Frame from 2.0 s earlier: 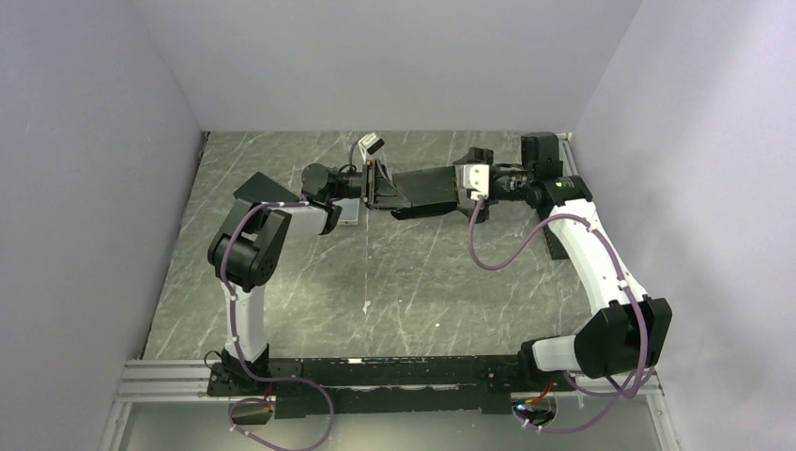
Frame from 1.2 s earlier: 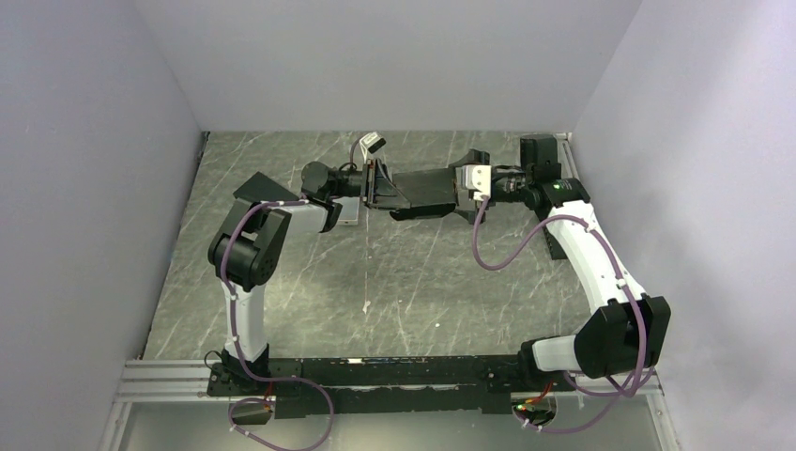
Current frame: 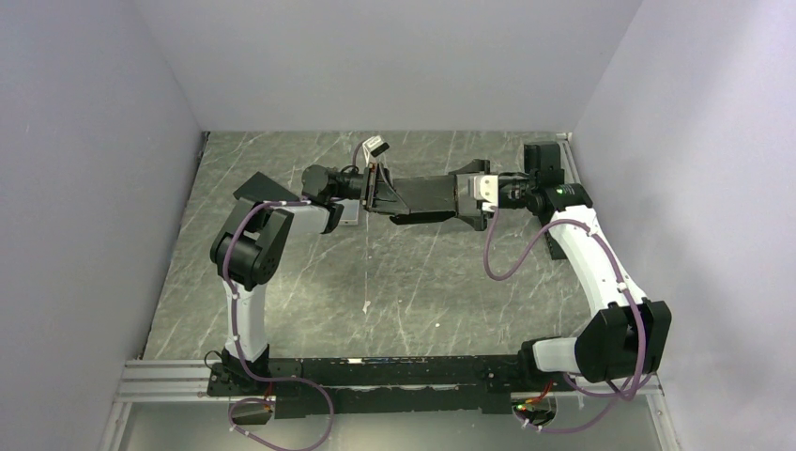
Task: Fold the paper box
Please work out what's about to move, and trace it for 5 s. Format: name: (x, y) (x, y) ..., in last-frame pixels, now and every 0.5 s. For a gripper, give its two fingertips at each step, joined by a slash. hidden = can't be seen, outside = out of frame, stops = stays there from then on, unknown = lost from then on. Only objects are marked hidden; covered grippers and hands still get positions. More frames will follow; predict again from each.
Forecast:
black paper box: (423, 199) (415, 210) (416, 216) (417, 224) (420, 237) (423, 238) (420, 245) stops
robot's left gripper: (413, 213)/(411, 211) (420, 218)/(417, 215) (411, 213)/(408, 209) (382, 198)/(380, 197) (338, 206)/(352, 215) (365, 262)/(369, 260) (384, 273)/(390, 269) (390, 267)/(392, 265) (390, 267)/(393, 263) (391, 268)/(394, 264) (389, 275)/(393, 269)
robot's right gripper: (448, 213)/(447, 176) (441, 223)/(439, 185) (441, 228)/(438, 190) (442, 238)/(439, 201) (446, 251)/(442, 215) (448, 250)/(444, 215) (444, 257)/(440, 223) stops

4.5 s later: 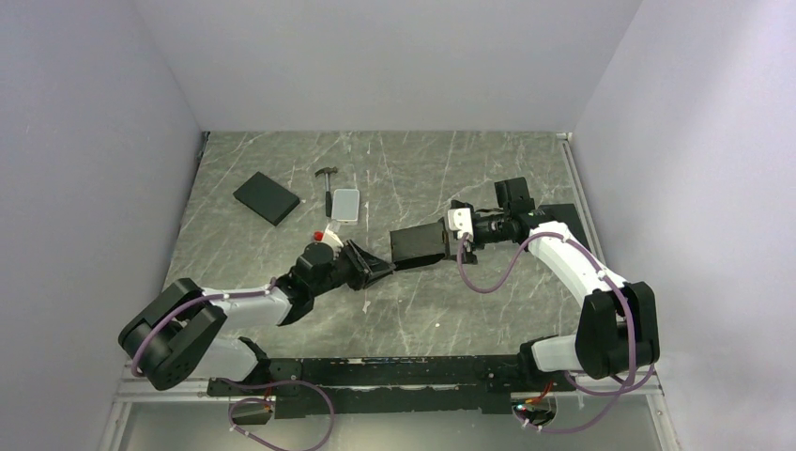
black paper box: (419, 245) (419, 246) (418, 246) (418, 247) (417, 248) (417, 249) (417, 249) (416, 249) (413, 251) (407, 252) (402, 254)
robot's left gripper: (392, 268)/(394, 265) (390, 274)/(393, 269) (393, 271)/(395, 267) (393, 270)/(393, 270) (392, 272)/(392, 272) (385, 272)/(390, 268) (386, 274)/(390, 271) (389, 273)/(391, 271) (389, 271)/(389, 271) (381, 270)/(381, 270) (376, 271)/(376, 271)
robot's right gripper: (442, 256)/(438, 223) (442, 256)/(438, 223) (442, 257)/(438, 223) (441, 257)/(437, 224) (440, 258)/(436, 225) (440, 260)/(436, 227) (440, 260)/(435, 227) (440, 260)/(435, 227) (438, 260)/(434, 227) (430, 262)/(429, 231) (423, 266)/(424, 236)

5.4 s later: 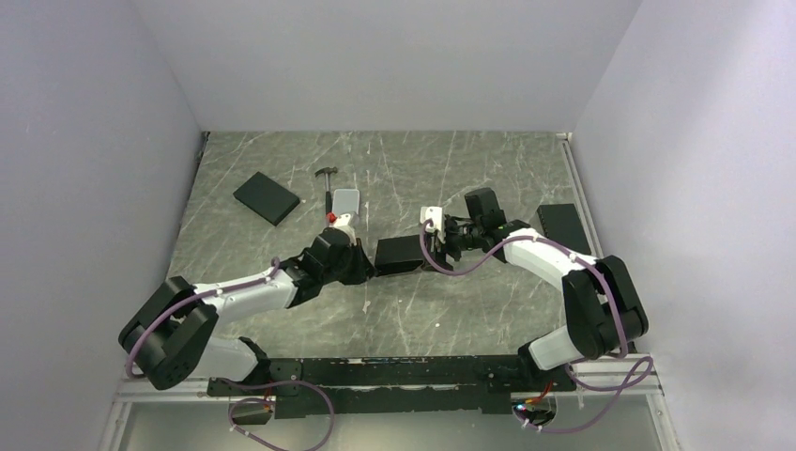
robot's left gripper: (377, 271)/(377, 271) (375, 270)/(378, 269) (376, 270)/(381, 268) (377, 271)/(377, 271) (376, 275)/(376, 275) (375, 273)/(380, 272) (344, 253)/(365, 254) (351, 249)/(372, 269) (370, 261)/(383, 296) (372, 254)/(386, 289) (380, 265)/(387, 286)

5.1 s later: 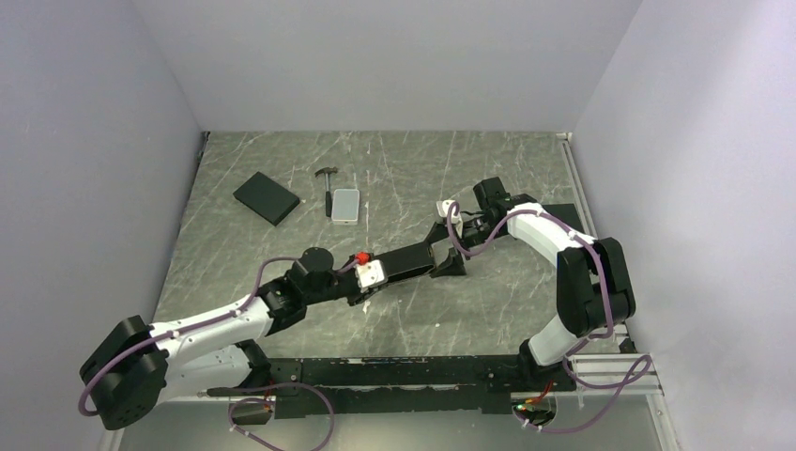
robot's left gripper: (382, 271)/(386, 283) (381, 271)/(385, 283) (362, 238)/(383, 266) (389, 256)/(400, 283) (404, 260)/(411, 280) (411, 262)/(412, 267) (392, 238)/(402, 254) (395, 256)/(403, 270) (403, 256)/(406, 262) (404, 254)/(407, 260) (410, 248)/(413, 253)

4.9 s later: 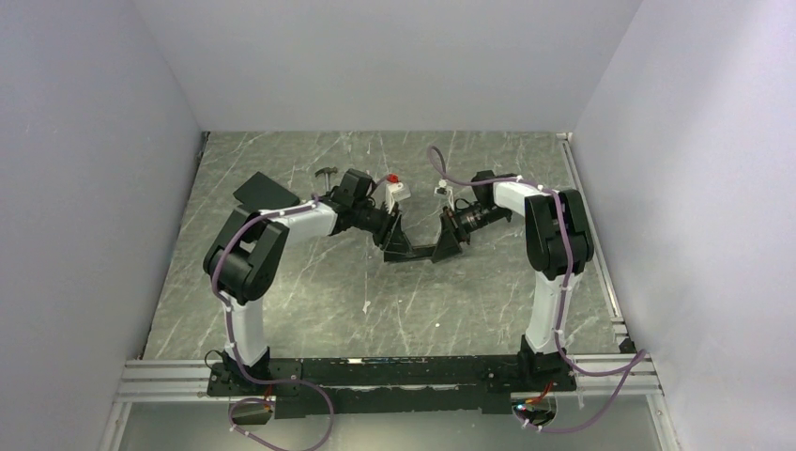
black paper box: (410, 253) (412, 252) (413, 246) (411, 238) (411, 236) (416, 244) (420, 251) (424, 256) (427, 257) stops
robot's left gripper: (409, 248)/(412, 254) (413, 248)/(416, 252) (412, 244)/(416, 247) (399, 216)/(409, 219) (384, 199)/(397, 203) (398, 208)/(401, 209) (398, 230)/(401, 230) (402, 259)/(406, 259) (390, 245)/(396, 244) (403, 258)/(407, 255) (409, 260)/(410, 260)
robot's right gripper: (432, 259)/(435, 250) (431, 251)/(434, 244) (437, 236)/(443, 232) (443, 228)/(450, 219) (443, 231)/(452, 218) (430, 253)/(430, 253) (436, 257)/(436, 257) (444, 243)/(445, 242) (448, 238)/(459, 231) (444, 248)/(458, 244) (445, 252)/(456, 249)

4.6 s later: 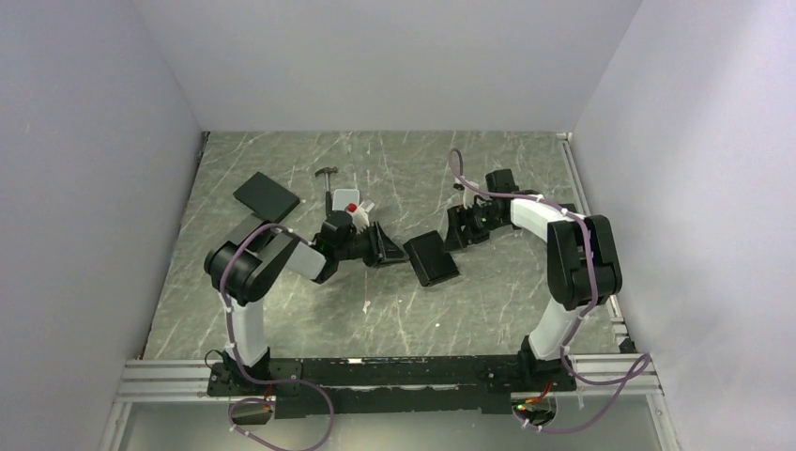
black paper box: (430, 258) (432, 257) (434, 257) (435, 257) (436, 257) (437, 257) (438, 256) (440, 255) (441, 254) (443, 250) (444, 248)
robot's left gripper: (404, 258)/(408, 255) (411, 259)/(411, 259) (415, 258)/(415, 258) (401, 267)/(402, 267) (416, 255)/(416, 255) (417, 261)/(417, 261) (421, 260)/(421, 260) (427, 264)/(427, 264) (429, 266)/(429, 266) (429, 262)/(429, 262) (427, 258)/(427, 257)

